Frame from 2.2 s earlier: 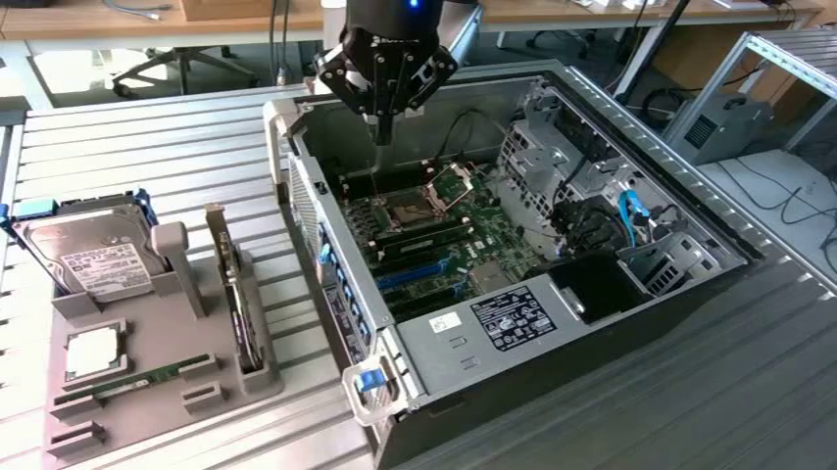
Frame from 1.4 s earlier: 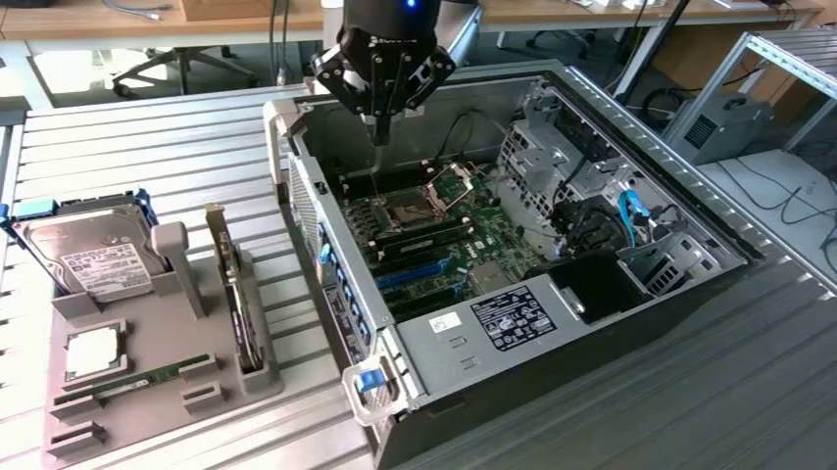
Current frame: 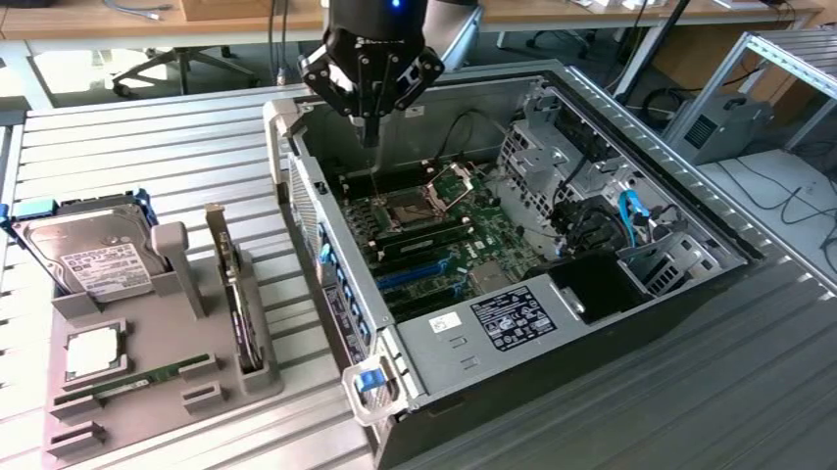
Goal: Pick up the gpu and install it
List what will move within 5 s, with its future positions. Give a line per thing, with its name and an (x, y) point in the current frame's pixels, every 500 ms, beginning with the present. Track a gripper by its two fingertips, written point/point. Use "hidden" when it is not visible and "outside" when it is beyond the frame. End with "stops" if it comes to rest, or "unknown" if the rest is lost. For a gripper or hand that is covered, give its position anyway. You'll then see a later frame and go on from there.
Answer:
gripper: (369, 141)/(369, 141) (365, 141)/(365, 141) (360, 142)/(360, 142) (353, 144)/(352, 144) (348, 144)/(348, 144) (342, 145)/(342, 145) (336, 146)/(335, 146) (331, 147)/(331, 147) (326, 148)/(326, 148) (322, 149)/(322, 149) (319, 149)/(318, 149)

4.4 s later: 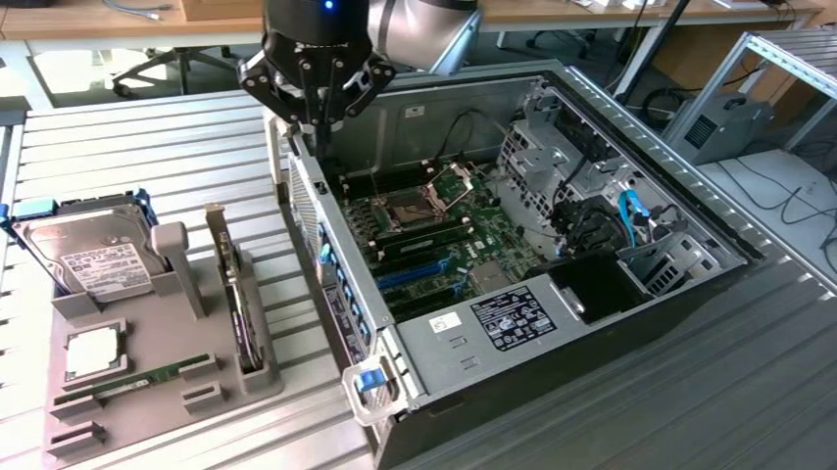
gripper: (323, 149)/(322, 149) (319, 149)/(319, 149) (317, 150)/(316, 150) (313, 150)/(312, 150) (312, 150)/(311, 151) (311, 151)/(310, 151) stops

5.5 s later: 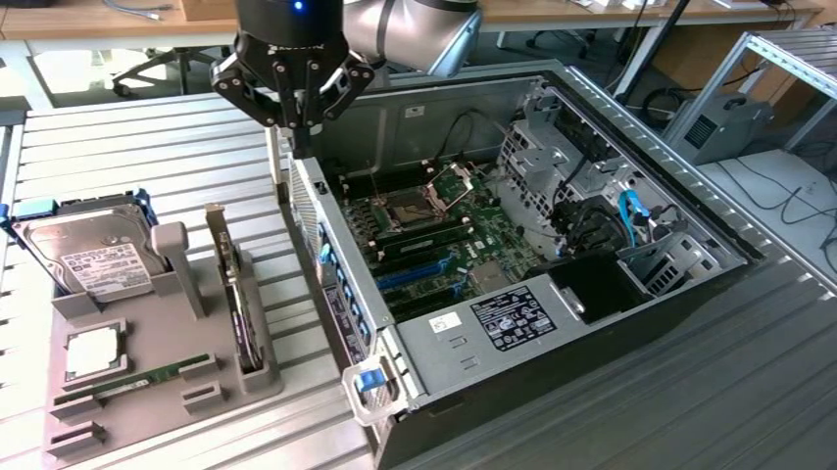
gripper: (303, 152)/(303, 152) (303, 152)/(302, 153) (302, 153)/(302, 153) (300, 153)/(300, 153) (293, 154)/(292, 155) (291, 155)/(290, 155) (290, 155)/(289, 155) (287, 155)/(286, 156) (284, 156)/(284, 156) stops

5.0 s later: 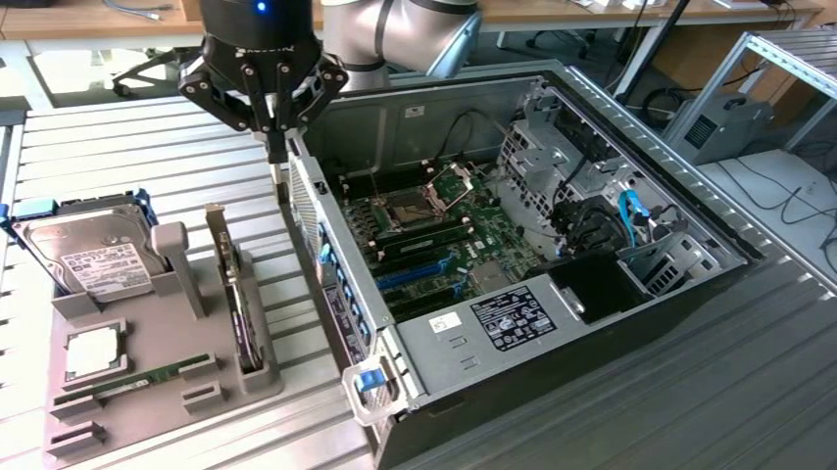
gripper: (280, 157)/(279, 157) (278, 157)/(277, 157) (275, 157)/(274, 158) (273, 158)/(272, 158) (270, 158)/(269, 158) (267, 159)/(266, 159) (264, 159)/(264, 159) (259, 160)/(258, 160) (255, 161)/(255, 161) stops

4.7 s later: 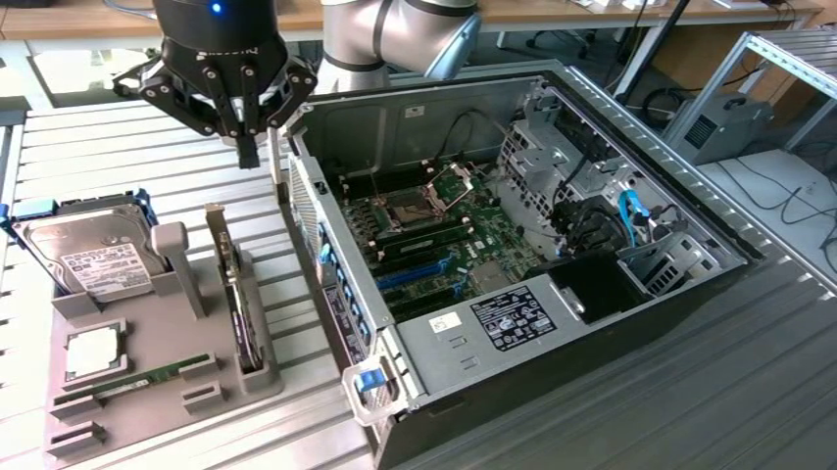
gripper: (251, 162)/(250, 162) (248, 162)/(248, 162) (246, 163)/(245, 163) (243, 163)/(242, 163) (240, 163)/(240, 163) (237, 164)/(236, 164) (235, 164)/(234, 164) (231, 165)/(231, 165) (227, 166)/(227, 166) (223, 166)/(223, 166) (220, 167)/(219, 167)

